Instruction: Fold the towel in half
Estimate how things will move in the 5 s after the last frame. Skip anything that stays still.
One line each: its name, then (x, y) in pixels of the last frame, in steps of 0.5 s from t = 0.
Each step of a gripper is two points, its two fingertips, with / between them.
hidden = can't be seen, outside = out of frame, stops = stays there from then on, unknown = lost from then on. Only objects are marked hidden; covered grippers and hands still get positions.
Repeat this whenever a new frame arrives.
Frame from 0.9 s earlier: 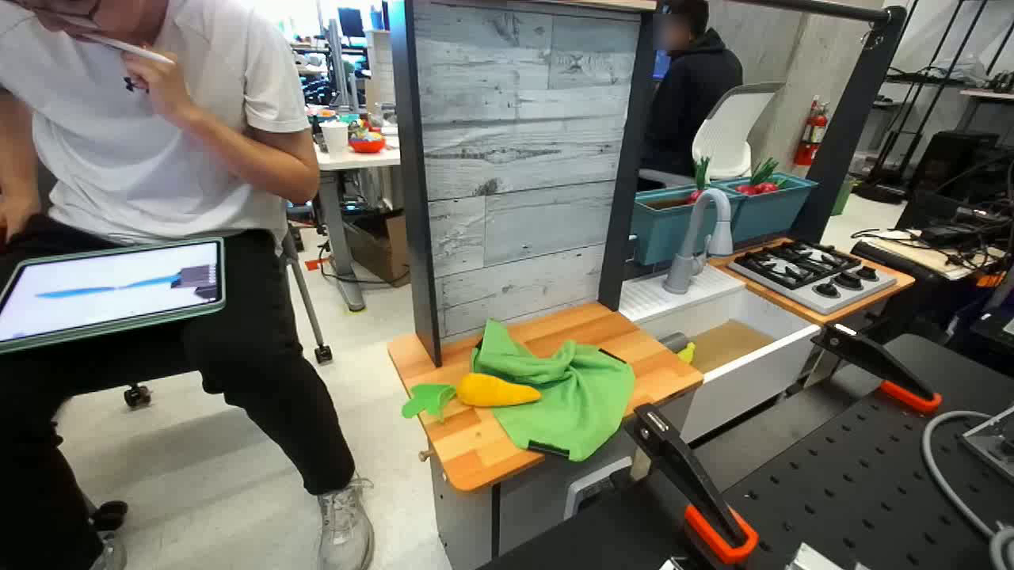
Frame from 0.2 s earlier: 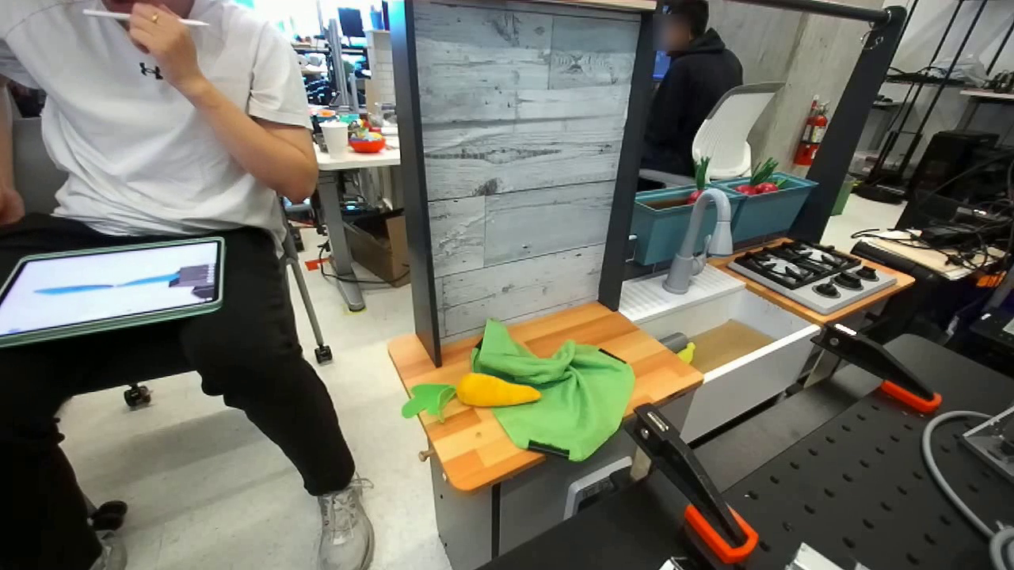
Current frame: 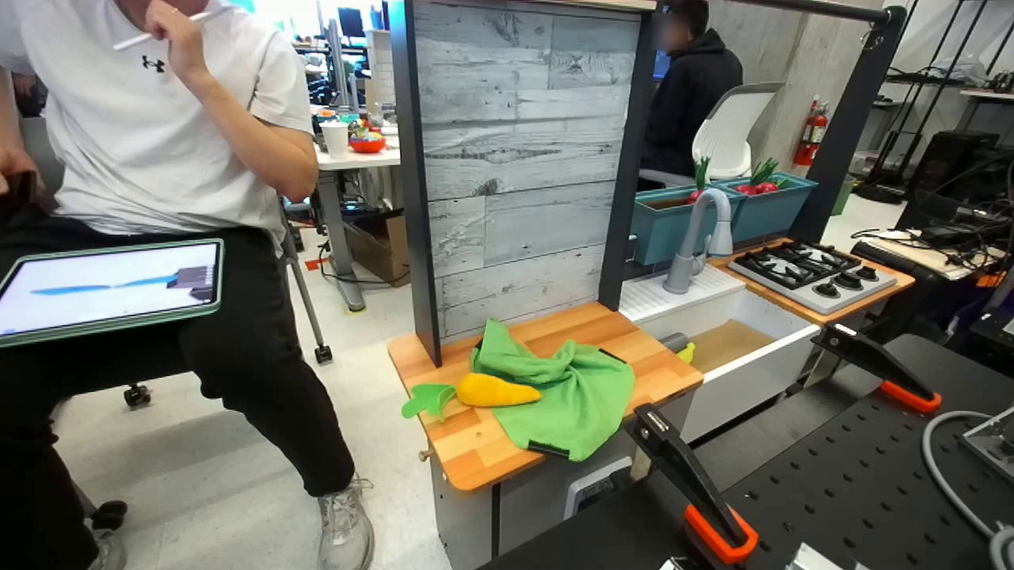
orange toy carrot with green leaves: (474, 394) (474, 394) (474, 394) (474, 394) (474, 394) (474, 394) (474, 394) (474, 394) (479, 396) (489, 395) (496, 394)
gripper: outside (669, 16)/outside (668, 142)/(610, 146) (707, 223)/(654, 236) (728, 299)/(678, 317) (722, 339)/(673, 358) (687, 349)/(639, 365) (655, 347)/(608, 361) (638, 351)/(607, 361) (628, 353)/(624, 354) (627, 338)/(622, 339)

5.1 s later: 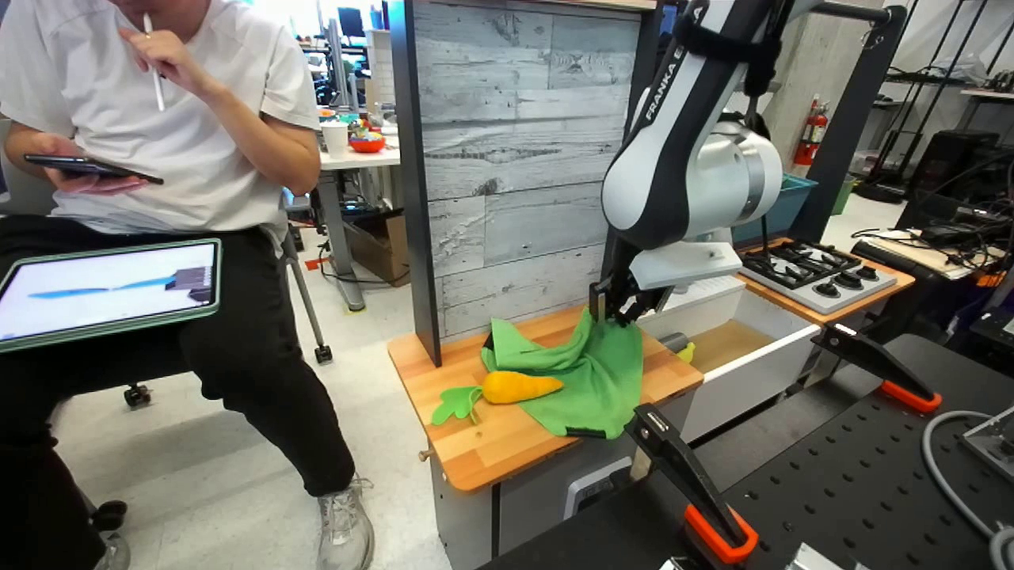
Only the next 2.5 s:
green towel: (572, 375) (566, 366) (553, 372) stops
gripper: (624, 328)/(619, 329) (585, 291)/(580, 292) (547, 307)/(542, 309) (533, 344)/(528, 345) (529, 355)/(514, 362) (534, 335)/(494, 352)

